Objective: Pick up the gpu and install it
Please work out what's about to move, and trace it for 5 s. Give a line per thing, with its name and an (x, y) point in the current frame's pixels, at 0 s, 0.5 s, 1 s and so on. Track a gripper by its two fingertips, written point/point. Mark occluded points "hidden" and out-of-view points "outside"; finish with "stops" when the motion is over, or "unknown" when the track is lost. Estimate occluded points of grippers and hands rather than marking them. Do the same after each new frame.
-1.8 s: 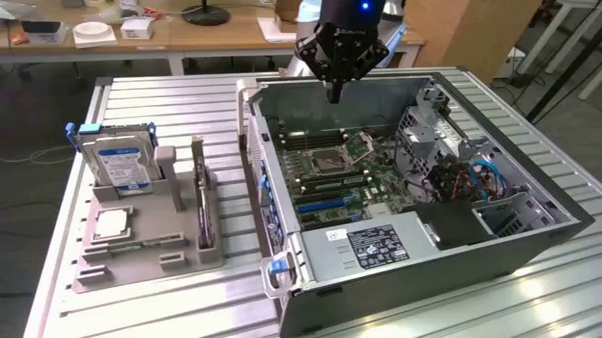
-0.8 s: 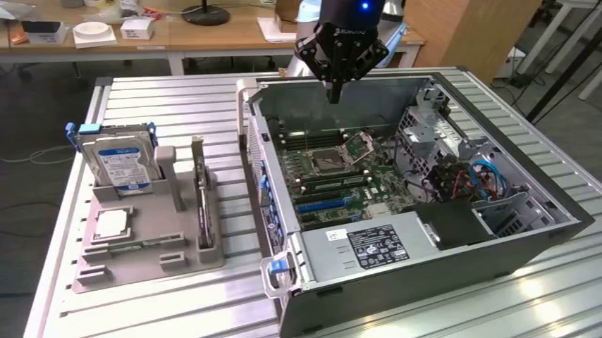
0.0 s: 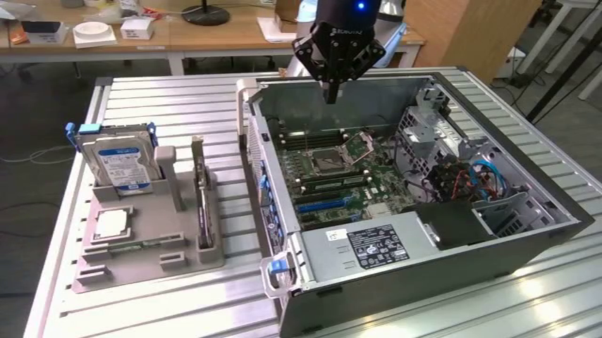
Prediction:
gripper: (327, 100)/(327, 100) (324, 100)/(324, 100) (320, 101)/(320, 101) (316, 101)/(316, 101) (314, 101)/(313, 101) (312, 102)/(311, 102) (310, 102)/(309, 102) (308, 102)/(308, 102) (306, 102)/(306, 102) stops

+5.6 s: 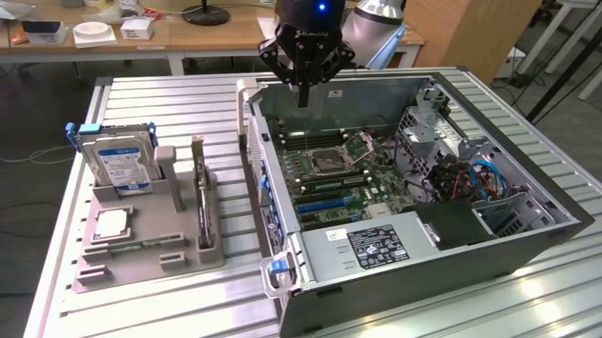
gripper: (299, 103)/(299, 104) (297, 104)/(297, 104) (296, 104)/(295, 104) (294, 104)/(294, 104) (293, 105)/(292, 105) (291, 105)/(291, 105) (289, 105)/(289, 105) (288, 106)/(288, 106) stops

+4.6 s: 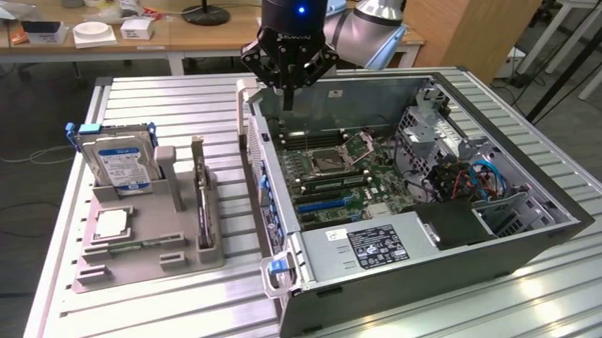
gripper: (285, 107)/(285, 107) (284, 107)/(283, 107) (283, 107)/(282, 107) (282, 108)/(281, 108) (281, 108)/(280, 108) (279, 108)/(279, 108) (277, 109)/(277, 109) (273, 109)/(273, 109) (269, 110)/(269, 110) (266, 111)/(266, 111) (264, 111)/(263, 111)

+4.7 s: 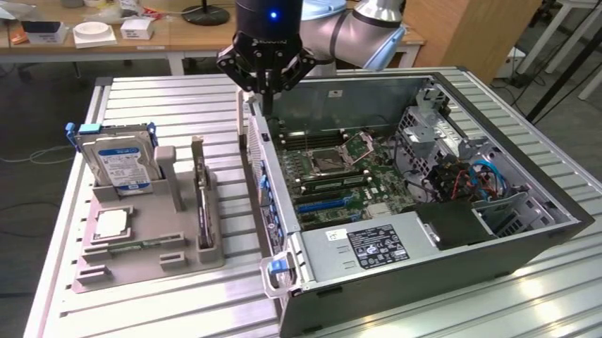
gripper: (265, 111)/(265, 111) (263, 111)/(262, 111) (261, 112)/(260, 112) (258, 113)/(258, 113) (256, 114)/(255, 114) (253, 115)/(252, 115) (249, 116)/(249, 116) (246, 116)/(246, 116) (243, 117)/(243, 117) (239, 118)/(239, 118) (236, 119)/(236, 119)

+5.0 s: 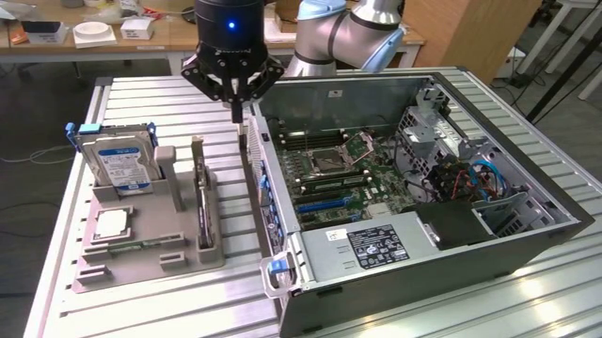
gripper: (236, 119)/(236, 119) (233, 120)/(232, 120) (229, 120)/(229, 120) (226, 121)/(225, 121) (222, 122)/(221, 122) (218, 123)/(217, 123) (213, 123)/(212, 123) (208, 124)/(208, 124) (204, 125)/(203, 125) (201, 125)/(200, 125) (199, 126)/(198, 126)

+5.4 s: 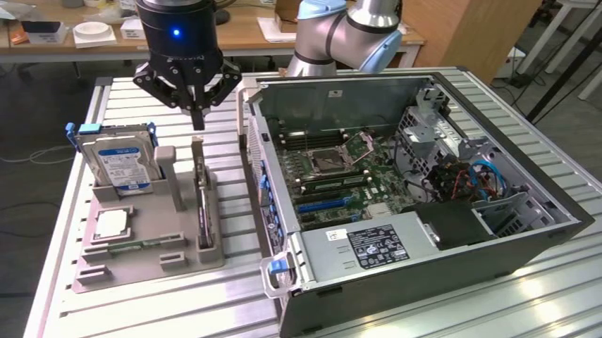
gripper: (199, 126)/(198, 126) (199, 126)/(198, 126) (199, 126)/(198, 126) (199, 129)/(198, 129) (199, 135)/(199, 135) (199, 140)/(199, 140) (200, 145)/(199, 145) (200, 149)/(200, 149) (201, 153)/(200, 153) (201, 157)/(201, 157) (202, 162)/(201, 162)

